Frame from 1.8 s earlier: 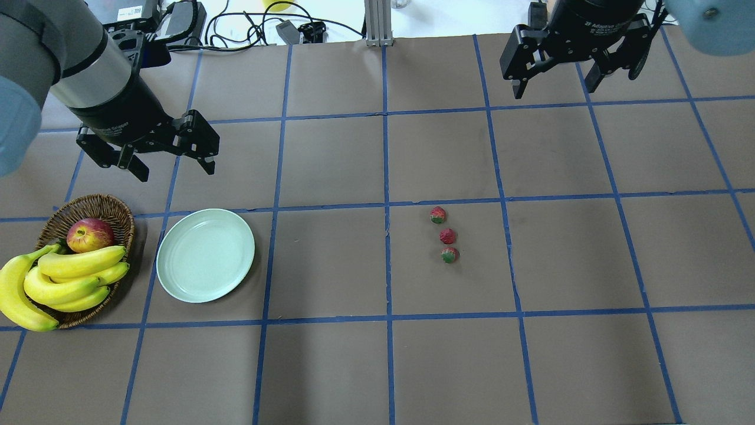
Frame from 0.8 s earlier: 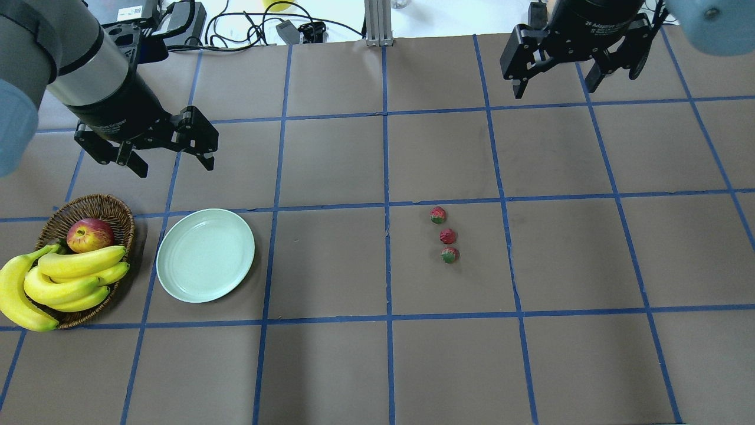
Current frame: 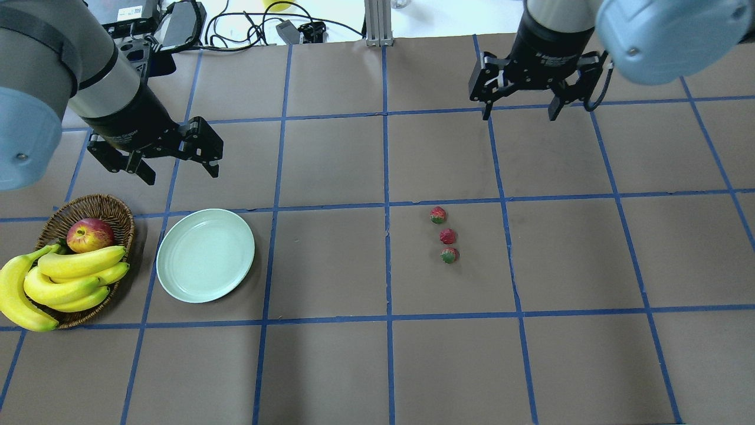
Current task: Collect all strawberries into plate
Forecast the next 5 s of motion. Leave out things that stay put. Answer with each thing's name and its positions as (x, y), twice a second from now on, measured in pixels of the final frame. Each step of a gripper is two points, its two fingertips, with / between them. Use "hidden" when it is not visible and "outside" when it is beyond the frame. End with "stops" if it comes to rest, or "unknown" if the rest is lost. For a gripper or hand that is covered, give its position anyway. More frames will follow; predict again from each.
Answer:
red strawberry: (439, 215) (439, 215) (438, 215) (438, 215) (425, 212) (378, 219) (346, 239) (335, 250) stops
robot's right gripper: (469, 126)/(526, 128) (424, 166)/(469, 169) (420, 201)/(461, 204) (427, 214)/(456, 217) (424, 212)/(439, 214) (367, 217)/(382, 221) (333, 245)/(348, 248) (324, 247)/(353, 253) (346, 217)/(389, 224) (413, 200)/(457, 204) (429, 224)/(471, 228)

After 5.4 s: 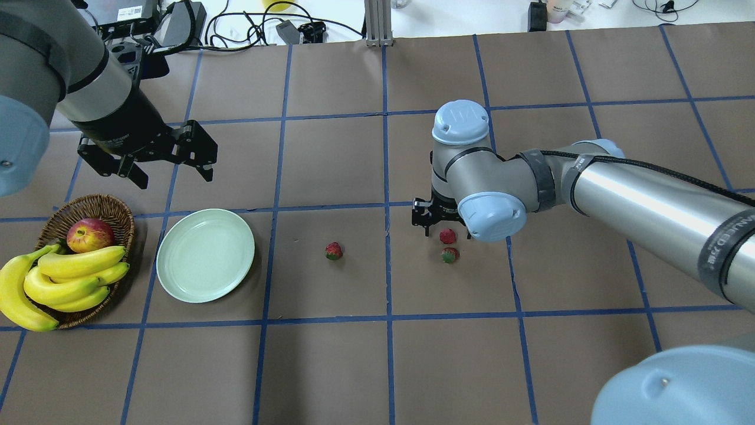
red strawberry: (448, 236) (446, 234) (421, 218) (375, 226) (355, 234) (351, 238) stops
red strawberry: (449, 254) (449, 254) (449, 254) (449, 254) (449, 254) (449, 254) (449, 254) (449, 254) (449, 254) (448, 253) (434, 247)
robot's right gripper: (431, 232)/(468, 235) (441, 232)/(456, 233) (420, 212)/(434, 214) (367, 224)/(381, 228) (347, 231)/(360, 236) (340, 222)/(371, 233) (374, 200)/(417, 209) (427, 216)/(471, 222) (433, 244)/(475, 250) (437, 251)/(468, 256) (431, 245)/(446, 248)

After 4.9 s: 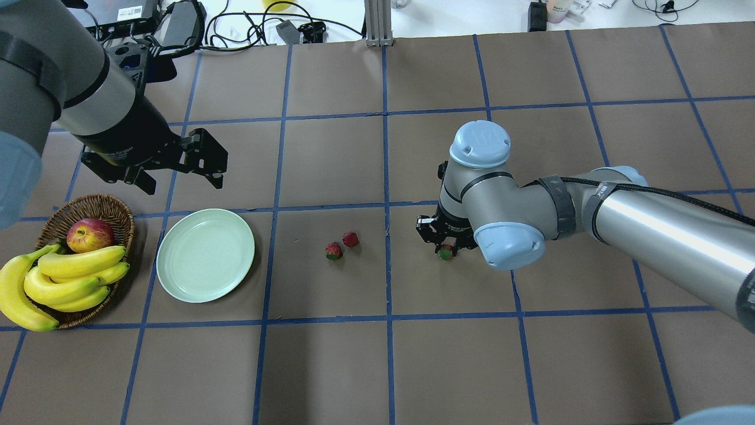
red strawberry: (446, 250) (401, 238) (371, 243) (358, 255) (344, 267) (329, 280) stops
robot's left gripper: (157, 189)/(219, 182) (155, 194)/(218, 189) (155, 194)/(217, 188) (155, 195)/(217, 189) (156, 197)/(218, 191) (163, 201)/(223, 194) (205, 213)/(263, 212) (261, 221)/(313, 227) (301, 230)/(347, 236) (322, 238)/(364, 244) (334, 237)/(373, 243)
robot's right gripper: (439, 248)/(453, 251) (391, 234)/(404, 240) (359, 244)/(372, 250) (350, 247)/(373, 256) (362, 228)/(404, 242) (426, 196)/(473, 207) (469, 136)/(527, 142) (495, 97)/(562, 97) (491, 86)/(557, 83) (492, 87)/(560, 86) (494, 94)/(562, 95)

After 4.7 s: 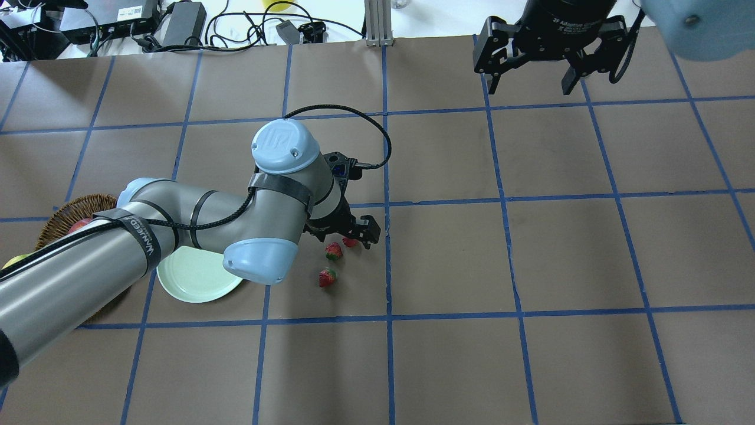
robot's left gripper: (329, 237)/(370, 243) (336, 239)/(374, 245) (339, 242)/(372, 248) (336, 236)/(373, 243) (337, 240)/(372, 247) (345, 244)/(366, 248) (348, 241)/(360, 243) (313, 222)/(326, 223) (258, 215)/(272, 215) (214, 225)/(227, 225) (192, 245)/(205, 245)
robot's right gripper: (494, 91)/(562, 92) (493, 96)/(562, 96) (493, 96)/(562, 96) (494, 98)/(562, 95) (493, 98)/(561, 95) (493, 97)/(561, 94) (494, 97)/(562, 94) (502, 93)/(571, 91) (525, 92)/(592, 93) (523, 105)/(589, 105) (521, 112)/(586, 110)

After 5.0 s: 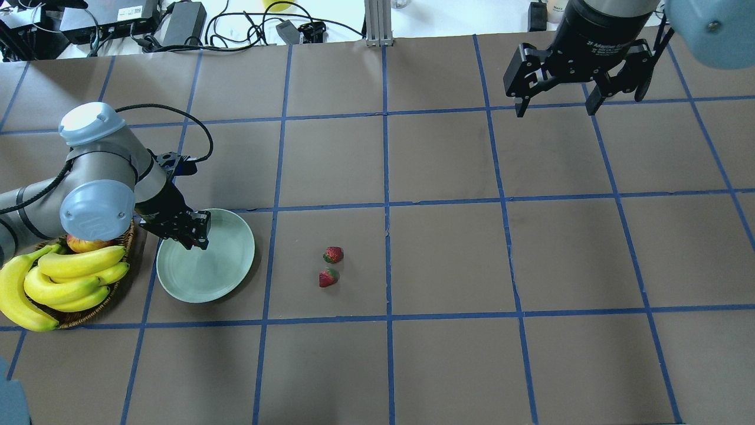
red strawberry: (333, 255) (333, 255) (333, 255) (333, 255) (333, 255) (333, 255) (332, 254) (327, 245) (267, 224) (210, 232) (183, 259)
robot's left gripper: (192, 245)/(205, 245) (180, 241)/(209, 241) (197, 224)/(238, 226) (257, 230)/(300, 230) (297, 236)/(339, 235) (311, 252)/(348, 252) (317, 256)/(345, 256) (322, 247)/(337, 247) (275, 218)/(291, 217) (204, 233)/(219, 233) (191, 245)/(210, 246)

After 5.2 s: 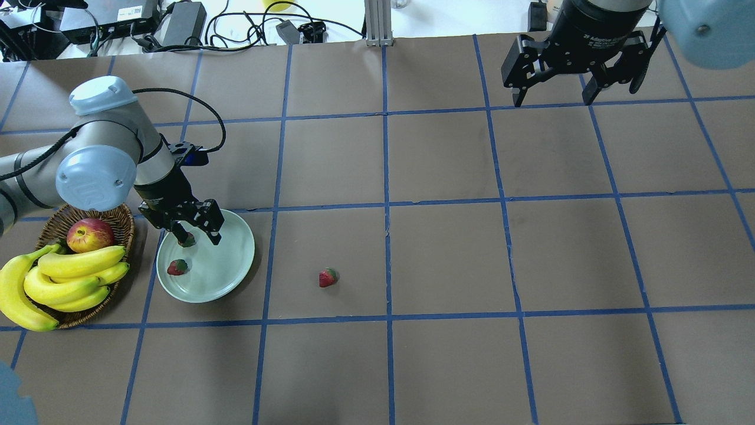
red strawberry: (328, 277) (328, 277) (328, 277) (328, 277) (325, 275) (299, 252) (274, 229) (242, 222) (239, 230) (235, 237) (226, 230)
robot's left gripper: (187, 241)/(215, 242) (215, 230)/(256, 228) (269, 239)/(312, 233) (298, 272)/(340, 264) (303, 287)/(341, 275) (321, 280)/(337, 274) (292, 240)/(309, 234) (226, 230)/(243, 225) (216, 240)/(232, 236) (191, 238)/(233, 229) (173, 201)/(220, 194)

